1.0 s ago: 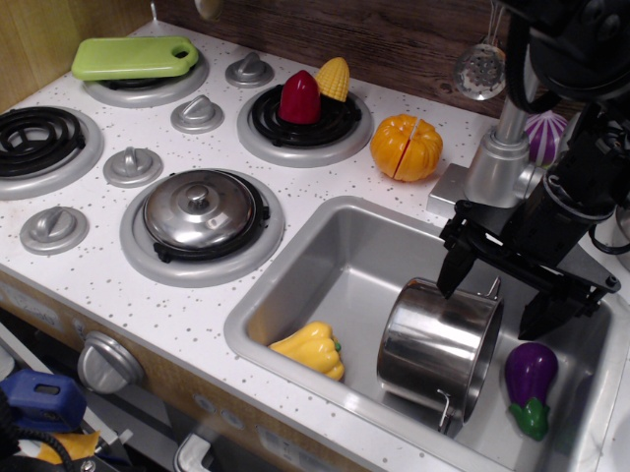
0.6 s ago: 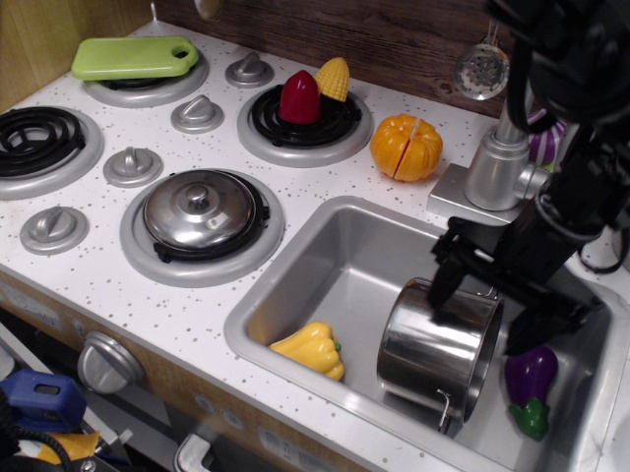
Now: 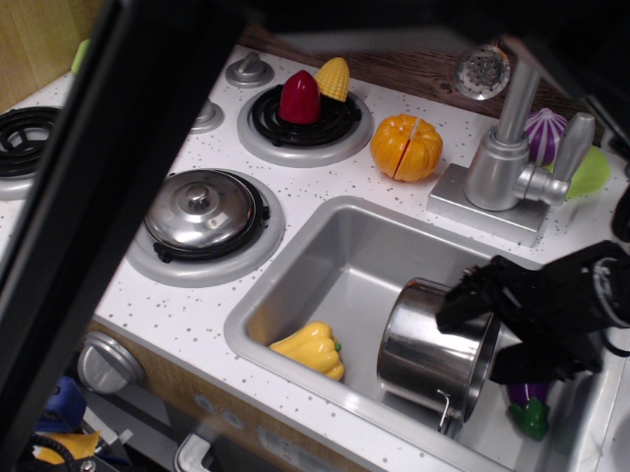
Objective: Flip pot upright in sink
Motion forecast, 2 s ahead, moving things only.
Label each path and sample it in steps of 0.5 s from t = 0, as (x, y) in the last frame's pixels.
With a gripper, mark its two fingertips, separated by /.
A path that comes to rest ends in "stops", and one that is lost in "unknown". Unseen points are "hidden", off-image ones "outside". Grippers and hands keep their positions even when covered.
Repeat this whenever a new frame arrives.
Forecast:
stainless steel pot: (439, 350) (434, 349) (421, 340) (452, 353) (446, 366)
black robot gripper: (441, 327)/(495, 378) (403, 318)/(452, 369) (375, 307)/(420, 343) (384, 327)/(429, 358) (367, 324)/(407, 354)

